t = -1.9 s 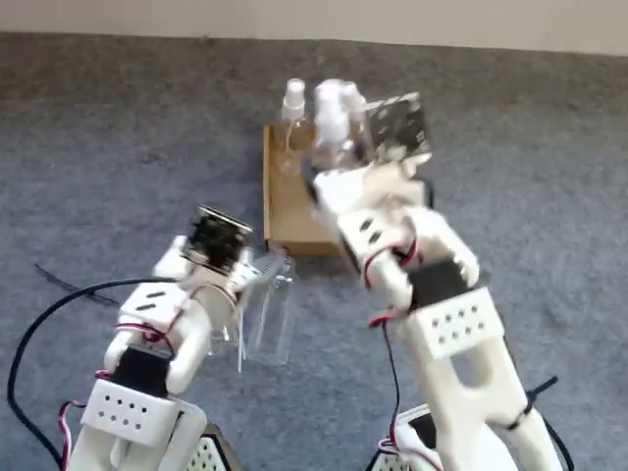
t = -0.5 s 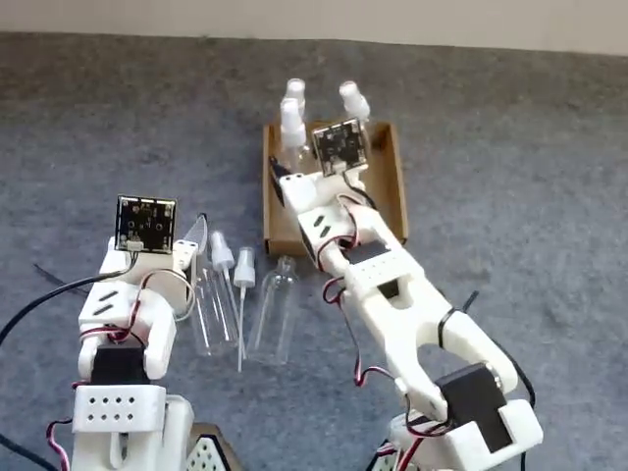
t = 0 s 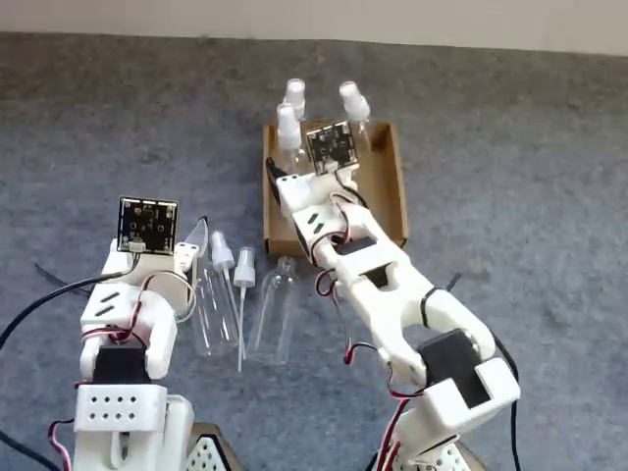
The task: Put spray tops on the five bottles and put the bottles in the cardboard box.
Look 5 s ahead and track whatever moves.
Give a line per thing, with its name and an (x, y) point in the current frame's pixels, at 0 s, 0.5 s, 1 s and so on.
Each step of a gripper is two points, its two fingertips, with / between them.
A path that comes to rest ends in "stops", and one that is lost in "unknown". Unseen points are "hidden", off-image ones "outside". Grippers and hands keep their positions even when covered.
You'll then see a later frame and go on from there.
clear plastic bottle: (274, 313) (274, 313) (274, 313) (274, 313) (274, 313) (274, 313) (287, 324) (343, 289) (475, 221) (479, 278) (481, 276)
left gripper: (159, 218)/(205, 217) (165, 219)/(212, 220) (165, 219)/(212, 220) (165, 219)/(212, 220) (165, 219)/(212, 220) (165, 219)/(212, 220) (165, 219)/(212, 220) (165, 219)/(212, 220) (170, 218)/(217, 217) (177, 218)/(220, 218) (206, 240)/(248, 241)
right gripper: (268, 158)/(314, 148) (267, 157)/(315, 148) (264, 160)/(313, 147) (267, 158)/(318, 145) (271, 157)/(323, 143) (263, 302)/(309, 287) (269, 331)/(304, 316) (337, 336)/(371, 322) (449, 297)/(488, 300) (464, 299)/(500, 304) (466, 296)/(501, 301)

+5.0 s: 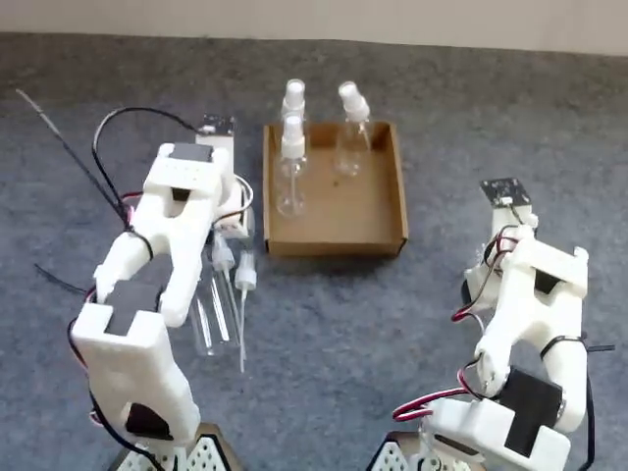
clear plastic bottle: (481, 276) (481, 276) (481, 276) (481, 276) hidden hidden hidden hidden hidden (342, 249) (339, 254)
white spray top: (228, 278) (234, 279) (225, 257) (174, 167) (173, 239) (173, 297) (174, 302) (174, 303) (174, 262) (174, 193) (222, 144)
left gripper: (206, 240)/(248, 241) (214, 251)/(251, 254) (217, 222)/(238, 224) (165, 126)/(185, 126) (167, 198)/(188, 199) (169, 257)/(190, 258) (170, 264)/(191, 265) (171, 265)/(191, 266) (167, 226)/(192, 226) (161, 161)/(192, 159) (207, 109)/(244, 111)
right gripper: (466, 296)/(501, 301) (466, 296)/(501, 301) (467, 296)/(502, 301) (467, 296)/(502, 301) (462, 283)/(498, 285) (459, 273)/(495, 274) (462, 282)/(498, 283) (483, 267)/(521, 271) (441, 252)/(482, 253) (353, 242)/(399, 234) (313, 244)/(359, 228)

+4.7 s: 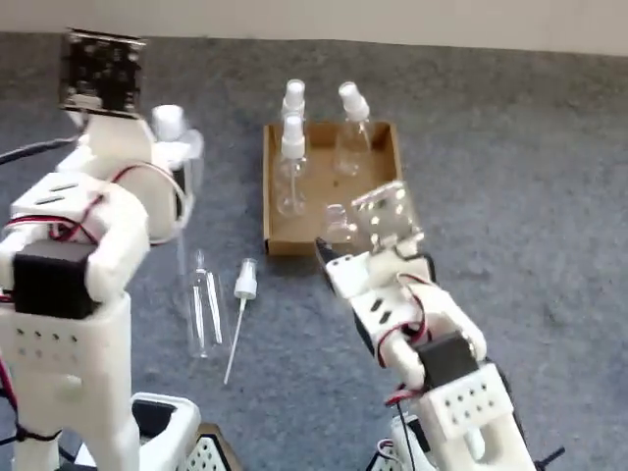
clear plastic bottle: (342, 249) (336, 257) (331, 263) stops
white spray top: (175, 165) (254, 130) (319, 102) (318, 137) (321, 152) (325, 160) (327, 178) (321, 224) (324, 229) stops
left gripper: (158, 134)/(192, 132) (240, 92)/(278, 97) (306, 59)/(348, 69) (308, 100)/(348, 110) (312, 118)/(350, 129) (316, 128)/(354, 140) (318, 145)/(356, 159) (302, 174)/(348, 194) (282, 161)/(330, 180) (299, 169)/(347, 185) (317, 177)/(363, 190)
right gripper: (318, 238)/(365, 226) (310, 248)/(354, 229) (303, 255)/(345, 232) stops

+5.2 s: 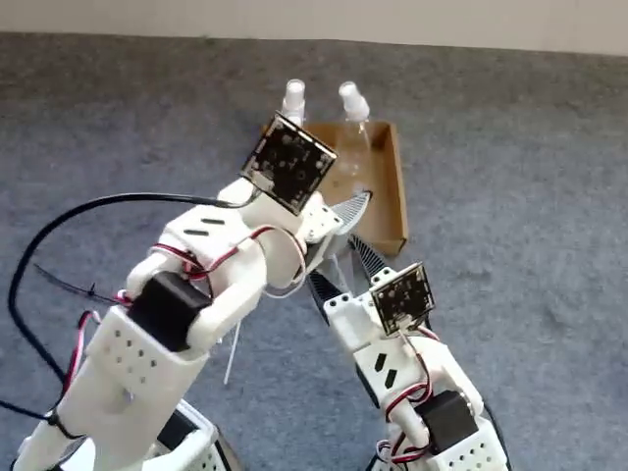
clear plastic bottle: (333, 264) (347, 247) (316, 233) (284, 219) (312, 194) (355, 167) (354, 177) (352, 183) (353, 184) (354, 186) (354, 189)
white spray top: (326, 232) (337, 203) (302, 189) (268, 175) (305, 152) (359, 128) (356, 136) (352, 141) (354, 142) (356, 149) (357, 155)
left gripper: (324, 180)/(370, 192) (170, 187)/(224, 195) (195, 214)/(249, 228) (221, 240)/(275, 260) (227, 245)/(281, 266) stops
right gripper: (304, 256)/(347, 233) (315, 233)/(359, 211) (282, 221)/(327, 200) (250, 209)/(295, 189) (284, 181)/(330, 168) (335, 149)/(383, 144) (335, 153)/(379, 148) (331, 158)/(375, 153) (332, 159)/(379, 153) (338, 158)/(387, 152) (345, 157)/(396, 151)

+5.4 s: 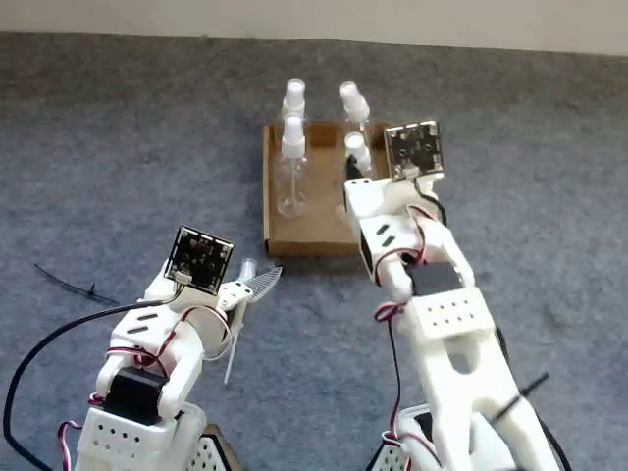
clear plastic bottle: hidden (206, 307) (206, 307) (206, 307) (206, 307) (266, 282) (326, 257) hidden hidden hidden hidden
white spray top: (242, 301) (242, 301) (243, 301) (243, 302) (244, 302) (244, 302) (244, 302) (244, 302) (244, 302) (243, 308) (231, 311)
left gripper: (230, 246)/(283, 268) (141, 225)/(200, 224) outside outside outside outside outside (212, 258)/(254, 268) (217, 266)/(254, 273) (229, 280)/(261, 287) (227, 280)/(250, 286)
right gripper: (350, 156)/(402, 150) (295, 208)/(349, 182) (255, 250)/(305, 219) (226, 287)/(268, 258) (196, 323)/(230, 297) (250, 299)/(286, 272) (334, 272)/(371, 248) (451, 296)/(487, 294) (473, 296)/(509, 300) stops

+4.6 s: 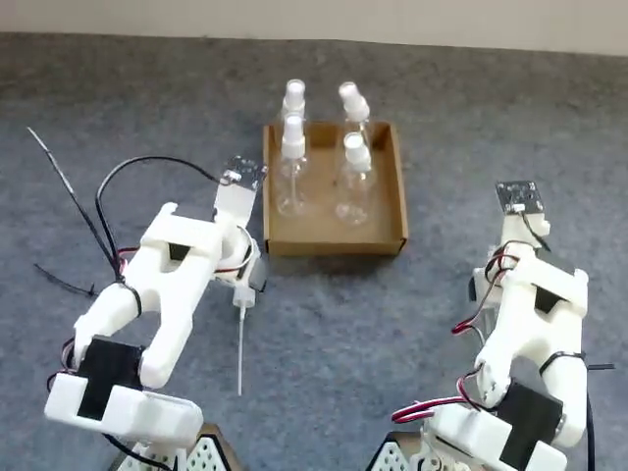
clear plastic bottle: hidden hidden hidden hidden hidden hidden hidden hidden (448, 205) (345, 225) (311, 245)
white spray top: (242, 310) (228, 311) (223, 310) (219, 308) (215, 307) (215, 307) (215, 307) (211, 287) (194, 245) (159, 172) (254, 115)
left gripper: (232, 284)/(263, 290) (226, 279)/(246, 285) (224, 278)/(245, 285) (223, 278)/(244, 285) (222, 278)/(242, 286) (222, 278)/(242, 286) (222, 278)/(242, 286) (215, 256)/(236, 263) (193, 208)/(219, 214) (150, 121)/(189, 126) (242, 58)/(286, 67)
right gripper: (473, 295)/(509, 299) (473, 294)/(509, 298) (475, 294)/(511, 299) (476, 293)/(512, 299) (478, 292)/(513, 299) (478, 292)/(514, 299) (479, 292)/(514, 299) (469, 237)/(512, 240) (422, 211)/(469, 205) (317, 227)/(362, 206) (279, 243)/(325, 219)

